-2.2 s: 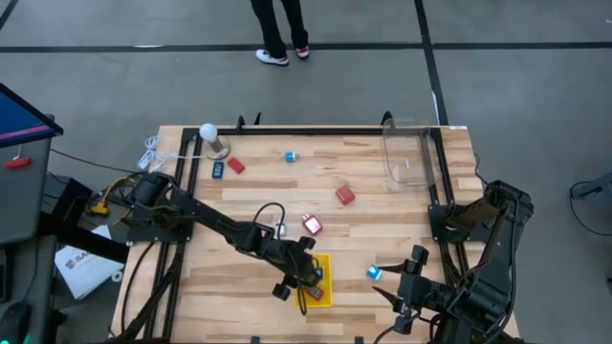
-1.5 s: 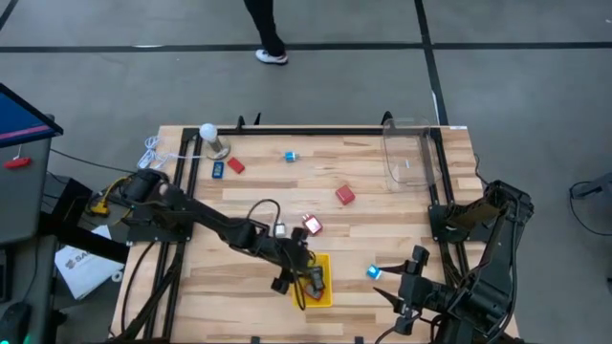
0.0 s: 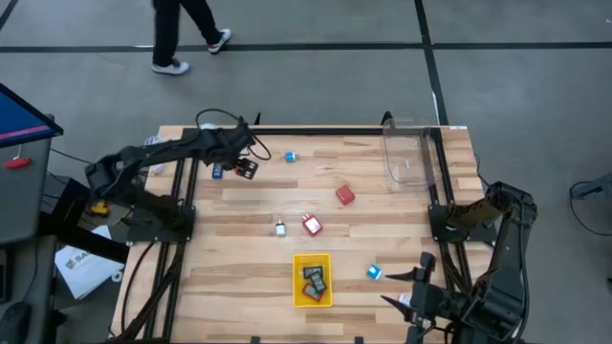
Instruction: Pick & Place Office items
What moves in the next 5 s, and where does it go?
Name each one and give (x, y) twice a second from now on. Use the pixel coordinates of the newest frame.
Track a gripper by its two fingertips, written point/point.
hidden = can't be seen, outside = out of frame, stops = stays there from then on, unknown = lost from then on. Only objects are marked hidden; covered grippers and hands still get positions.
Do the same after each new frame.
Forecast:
red memory card: (236, 165) hidden hidden hidden hidden hidden hidden hidden hidden hidden (307, 286)
robot's left gripper: (231, 162)/(243, 168) (233, 166)/(233, 179) (238, 154)/(228, 167) (241, 164)/(232, 175) (241, 159)/(232, 170) (241, 162)/(232, 172) (243, 165)/(235, 175) (242, 165)/(238, 171) (265, 178)/(261, 185) (298, 242)/(295, 252) (311, 289)/(307, 300)

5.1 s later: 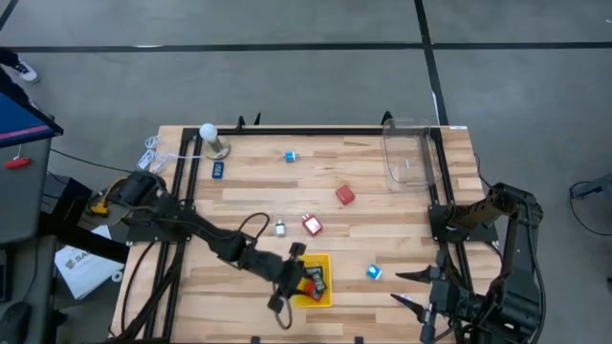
robot's left gripper: (315, 283)/(311, 293) (313, 277)/(310, 287) (311, 266)/(308, 283) (281, 210)/(287, 229) (227, 168)/(240, 175) (217, 164)/(234, 170) (207, 174)/(225, 178) (210, 171)/(226, 173) (210, 171)/(223, 173) (214, 174)/(225, 176) (233, 186)/(240, 188)
robot's right gripper: (391, 294)/(396, 275) (392, 296)/(397, 277) (392, 296)/(396, 277) (392, 296)/(396, 278) (392, 296)/(396, 277) (397, 304)/(400, 285) (400, 309)/(403, 289) (398, 312)/(401, 292) (398, 324)/(399, 304) stops

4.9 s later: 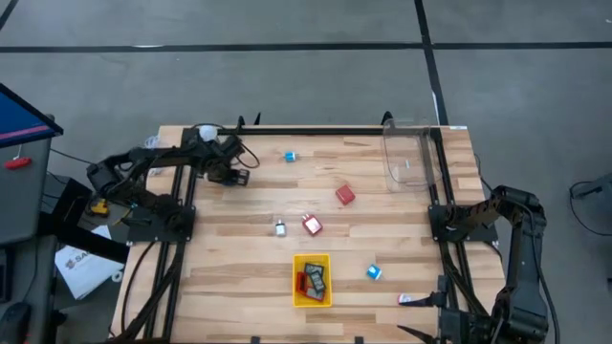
blue memory card: hidden hidden (300, 259) (309, 270) (312, 282) stops
robot's left gripper: (225, 181)/(233, 182) (271, 222)/(276, 226) (296, 261)/(298, 268) (306, 273)/(308, 282) (306, 261)/(309, 276) (283, 232)/(289, 247) (262, 216)/(270, 230) (256, 212)/(264, 226) (257, 213)/(265, 226) (261, 208)/(269, 223) (268, 175)/(279, 190)
robot's right gripper: (398, 326)/(399, 305) (396, 324)/(397, 303) (392, 317)/(394, 297) (390, 316)/(393, 296) (390, 316)/(393, 296) (379, 304)/(384, 285) (362, 257)/(370, 242) (362, 257)/(370, 242) (363, 261)/(371, 245) (361, 257)/(369, 242) (356, 236)/(365, 222)

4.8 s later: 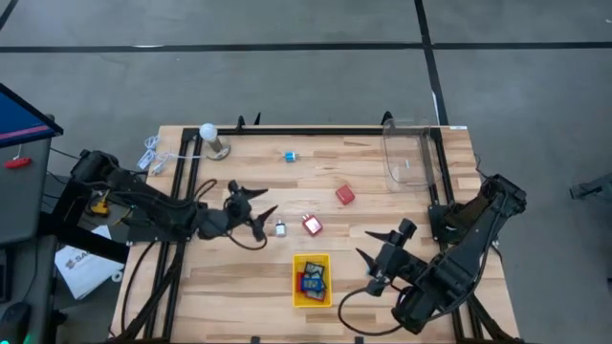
robot's left gripper: (269, 190)/(278, 205) (263, 154)/(274, 169) (251, 158)/(260, 174) (245, 153)/(254, 166) (245, 154)/(255, 168) (245, 154)/(254, 168) (245, 154)/(254, 168) (245, 154)/(254, 168) (249, 160)/(257, 172) (269, 164)/(276, 172) (269, 162)/(273, 176)
robot's right gripper: (357, 247)/(365, 232) (358, 208)/(368, 196) (346, 181)/(355, 169) (303, 175)/(306, 162) (289, 164)/(291, 152) (287, 155)/(290, 144) (290, 159)/(292, 149) (291, 155)/(295, 146) (274, 161)/(276, 149) (291, 184)/(292, 169) (309, 203)/(310, 186)

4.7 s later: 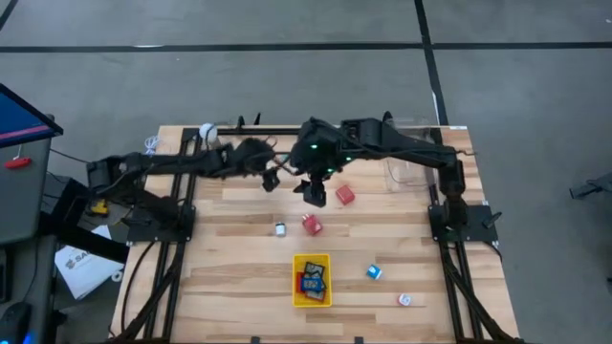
blue and white charger: (291, 157) (291, 157) (291, 157) (291, 157) (291, 157) hidden hidden hidden (290, 199) (284, 238) (289, 250)
robot's left gripper: (272, 158)/(280, 169) (268, 165)/(272, 177) (280, 154)/(283, 164) (288, 151)/(290, 163) (290, 149)/(291, 162) (290, 147)/(292, 159) (290, 149)/(291, 155) (301, 158)/(301, 163) (287, 199)/(283, 205) (287, 235)/(281, 242) (292, 246)/(286, 252)
robot's right gripper: (295, 192)/(297, 176) (320, 203)/(322, 184) (335, 213)/(338, 193) (336, 213)/(340, 193) (336, 217)/(338, 196) (336, 219)/(338, 198) (336, 219)/(338, 198) (340, 208)/(345, 188) (350, 217)/(354, 196) (319, 245)/(318, 224) (307, 263)/(303, 242)

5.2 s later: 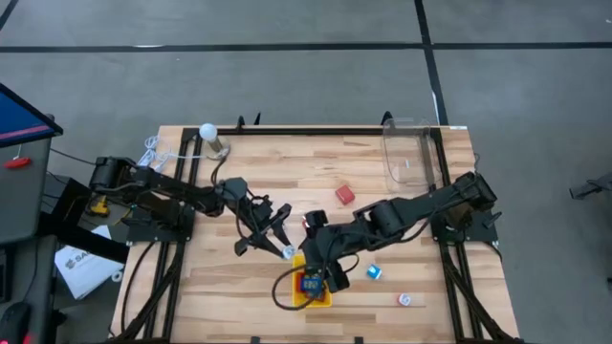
blue and white charger: (289, 252) (287, 256) (287, 257) (287, 257) hidden hidden hidden hidden hidden hidden (410, 137)
robot's left gripper: (290, 250)/(284, 256) (289, 255)/(282, 261) (290, 255)/(283, 260) (290, 253)/(284, 259) (290, 253)/(284, 259) (291, 253)/(284, 260) (297, 208)/(292, 219) (285, 193)/(286, 207) (274, 198)/(275, 212) (266, 202)/(266, 216) (266, 203)/(266, 217)
robot's right gripper: (305, 268)/(300, 248) (297, 268)/(289, 249) (289, 271)/(280, 253) (289, 269)/(280, 250) (287, 265)/(279, 246) (286, 265)/(281, 256) (298, 265)/(294, 255) (324, 219)/(325, 209) (347, 156)/(352, 149) (379, 127)/(387, 123) (403, 134)/(410, 133)

